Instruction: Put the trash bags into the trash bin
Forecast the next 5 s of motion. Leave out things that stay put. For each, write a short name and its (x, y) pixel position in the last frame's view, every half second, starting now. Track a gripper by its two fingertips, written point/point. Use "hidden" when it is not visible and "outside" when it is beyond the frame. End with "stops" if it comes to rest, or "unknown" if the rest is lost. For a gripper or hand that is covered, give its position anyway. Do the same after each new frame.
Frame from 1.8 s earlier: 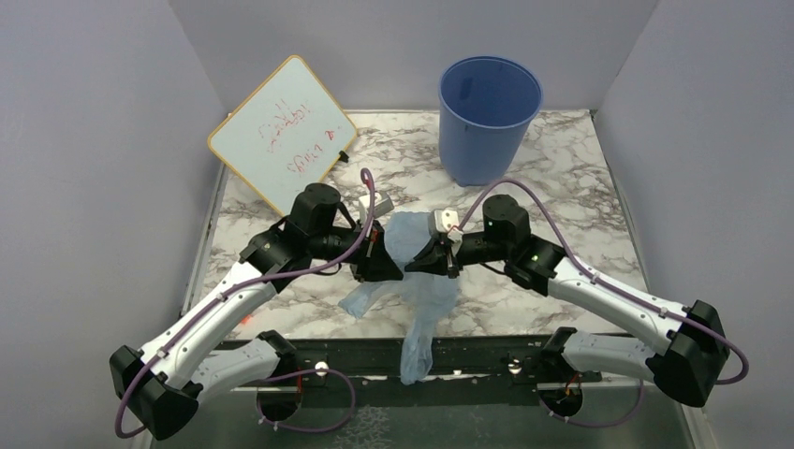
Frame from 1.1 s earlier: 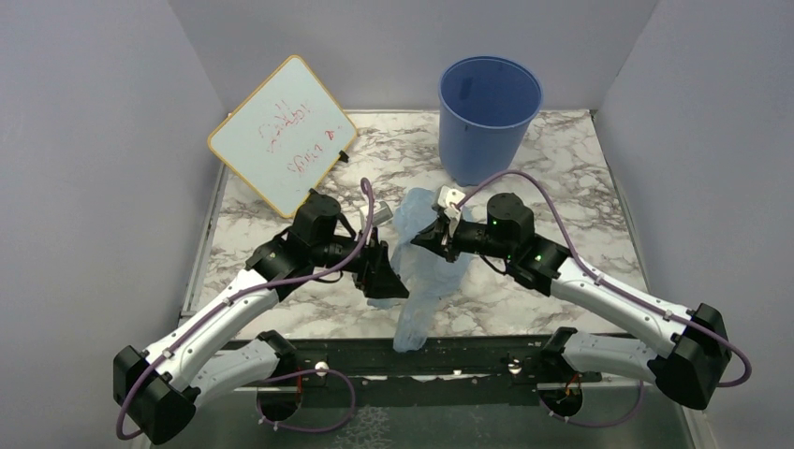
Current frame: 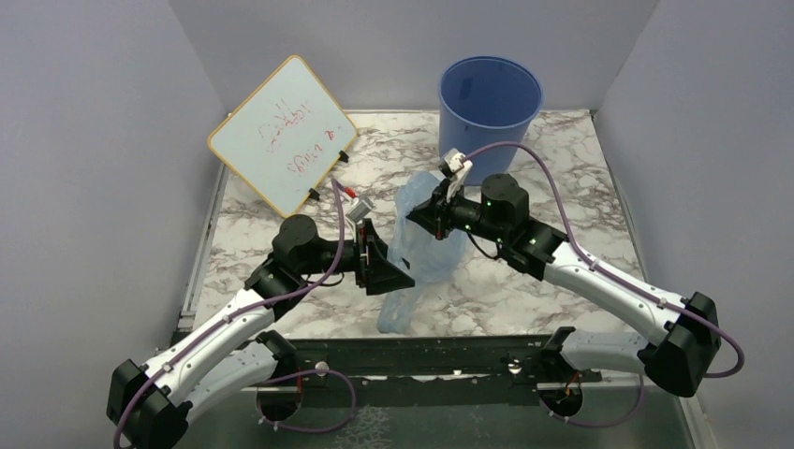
light blue plastic trash bag: (426, 244) (419, 247) (422, 243) (421, 242) (416, 246) (413, 248) (413, 247) (413, 247) (413, 245) (414, 241) (410, 224)
robot's left gripper: (411, 266)/(416, 281) (410, 263)/(416, 281) (410, 261)/(418, 275) (415, 270)/(416, 271) (404, 252)/(404, 252) (397, 251)/(397, 251) (395, 252)/(395, 252) (394, 253)/(394, 253) (393, 254)/(393, 254) (391, 253)/(391, 253) (385, 252)/(385, 252)
robot's right gripper: (407, 213)/(407, 213) (397, 220)/(397, 220) (399, 213)/(399, 213) (400, 211)/(400, 211) (411, 220)/(430, 206) (417, 340)/(423, 315) (385, 352)/(386, 324) (375, 350)/(376, 322) (369, 348)/(370, 331) (389, 321)/(389, 321) (449, 229)/(450, 229)

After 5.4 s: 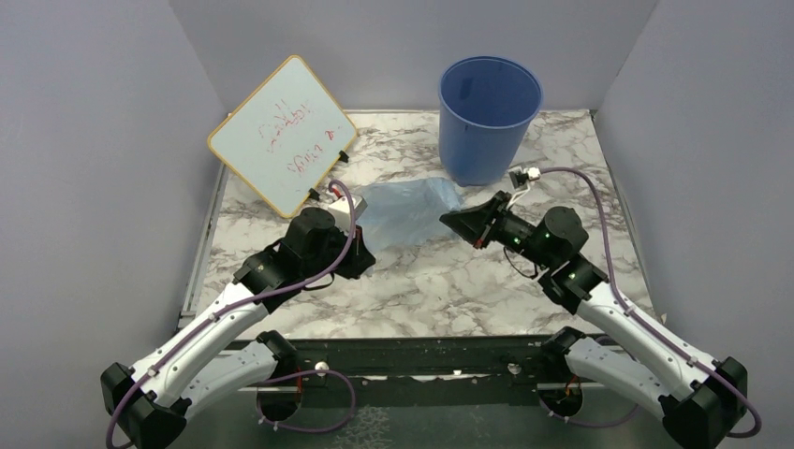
light blue plastic trash bag: (404, 211) (408, 198) (406, 174) (405, 139) (403, 122) (399, 128) (426, 203) (407, 132) (407, 149) (414, 165) (423, 182)
robot's left gripper: (376, 260)/(376, 260) (376, 245)/(376, 245) (362, 172)/(362, 172) (397, 190)/(397, 190) (395, 262)/(395, 262) (314, 120)/(314, 120) (379, 266)/(379, 266) (337, 195)/(337, 195) (353, 138)/(353, 138) (370, 286)/(370, 286) (379, 200)/(379, 200)
robot's right gripper: (441, 216)/(442, 216) (419, 204)/(419, 204) (443, 182)/(443, 182) (428, 151)/(428, 151) (442, 262)/(442, 262) (504, 114)/(504, 114) (448, 243)/(448, 243) (466, 201)/(466, 201) (483, 117)/(483, 117) (466, 277)/(466, 277) (485, 162)/(485, 162)

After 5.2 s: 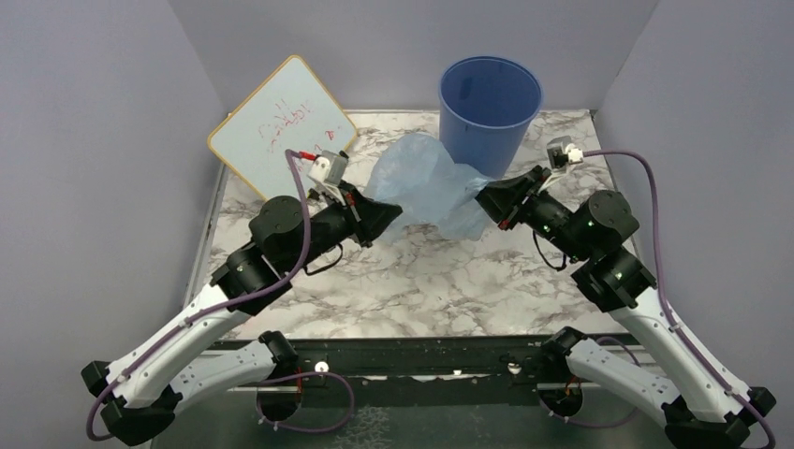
light blue plastic trash bag: (426, 187) (397, 216) (386, 238) (396, 241) (405, 236) (408, 233) (410, 232) (410, 234) (410, 233) (410, 238) (411, 242)
robot's left gripper: (403, 208)/(403, 208) (346, 205)/(346, 205) (367, 207)/(367, 207) (392, 215)/(392, 215) (418, 220)/(418, 220) (425, 217)/(426, 217) (428, 212)/(428, 212) (431, 215)/(431, 215) (424, 215)/(424, 215) stops
robot's right gripper: (469, 184)/(470, 184) (474, 195)/(474, 195) (441, 248)/(441, 248) (416, 223)/(416, 222) (422, 213)/(423, 210) (420, 219)/(421, 213) (421, 235)/(420, 220) (419, 229)/(421, 213) (413, 234)/(411, 221) (412, 240)/(406, 224) (402, 238)/(401, 235)

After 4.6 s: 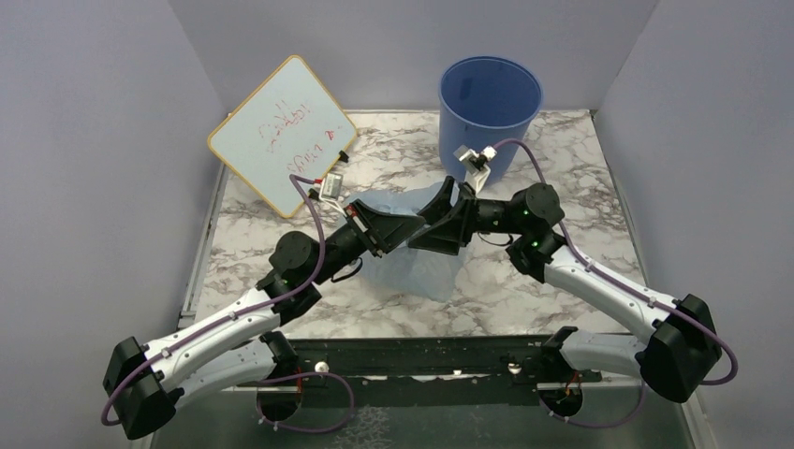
light blue plastic trash bag: (409, 239) (412, 243) (412, 244) (412, 245) (412, 246) (411, 251) (413, 252) stops
robot's left gripper: (425, 217)/(425, 217) (421, 214)/(422, 215) (408, 206)/(416, 208) (416, 215)/(416, 215) (411, 217)/(411, 217) (409, 216)/(409, 216) (417, 219)/(417, 219) (416, 217)/(416, 217) (418, 220)/(418, 220) (409, 220)/(409, 220) (411, 218)/(411, 218)
robot's right gripper: (409, 241)/(403, 227) (402, 236)/(402, 235) (409, 239)/(409, 239) (410, 244)/(408, 238) (405, 247)/(400, 237) (395, 243)/(391, 238) (400, 251)/(393, 245) (410, 270)/(407, 263) (409, 272)/(407, 269) (419, 282)/(417, 278) (421, 246)/(421, 246)

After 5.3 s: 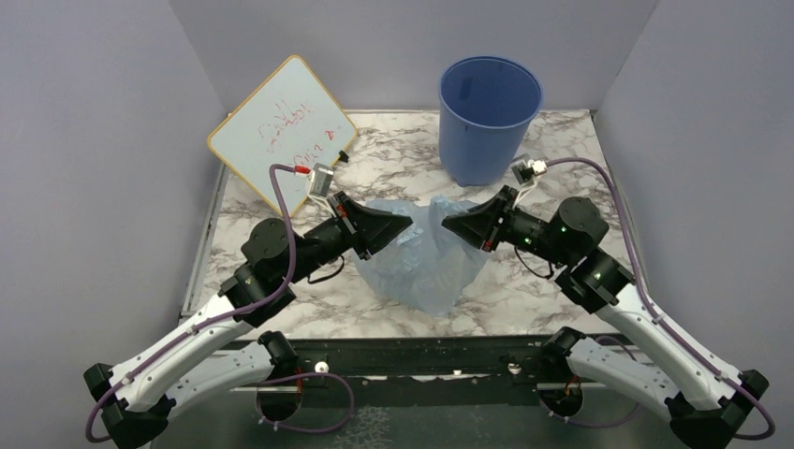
light blue plastic trash bag: (421, 252) (421, 261) (422, 269) (421, 269) (423, 270) stops
robot's left gripper: (412, 218)/(412, 218) (419, 223)/(419, 223) (408, 221)/(408, 221) (412, 222)/(412, 222) (411, 226)/(411, 226) (421, 232)/(421, 232) (420, 229)/(420, 229) (421, 230)/(421, 230) (431, 234)/(431, 234) (427, 231)/(427, 231) (422, 227)/(422, 227)
robot's right gripper: (442, 219)/(444, 217) (423, 242)/(421, 233) (418, 249)/(417, 247) (427, 240)/(426, 239) (437, 224)/(437, 224) (428, 233)/(428, 232) (422, 251)/(419, 243) (424, 249)/(424, 240) (427, 240)/(428, 231) (432, 232)/(432, 230) (433, 255)/(434, 244)

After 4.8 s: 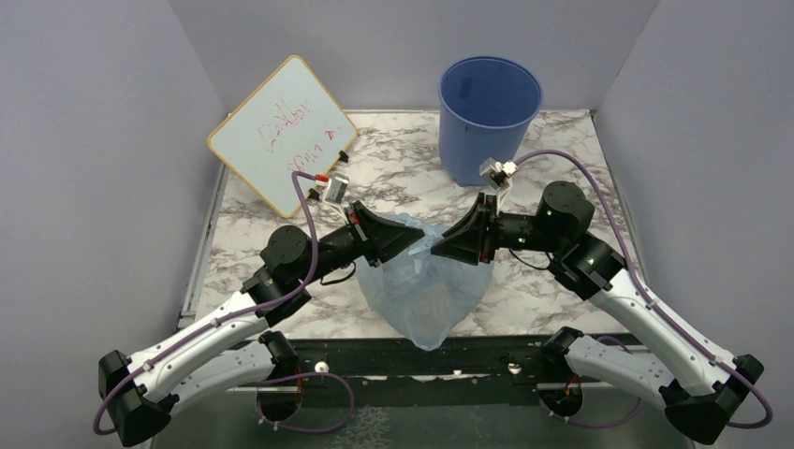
light blue plastic trash bag: (423, 275) (423, 275) (423, 275) (423, 275) (423, 275) (423, 275) (423, 275) (424, 273) (449, 219) (517, 182) (557, 198)
robot's left gripper: (424, 229)/(424, 229) (424, 229)/(424, 229) (424, 230)/(424, 230) (423, 230)/(423, 230) (423, 229)/(423, 229) (422, 230)/(422, 230) (423, 230)/(423, 230) (413, 222)/(420, 230) (383, 210)/(406, 223) (383, 208)/(416, 214) (396, 154)/(429, 154)
robot's right gripper: (432, 248)/(433, 243) (430, 254)/(431, 241) (414, 254)/(412, 247) (410, 246)/(405, 243) (405, 245)/(403, 244) (409, 252)/(406, 249) (408, 253)/(407, 252) (406, 242)/(406, 242) (485, 160)/(486, 160) (515, 168)/(515, 168) (556, 190)/(557, 190)

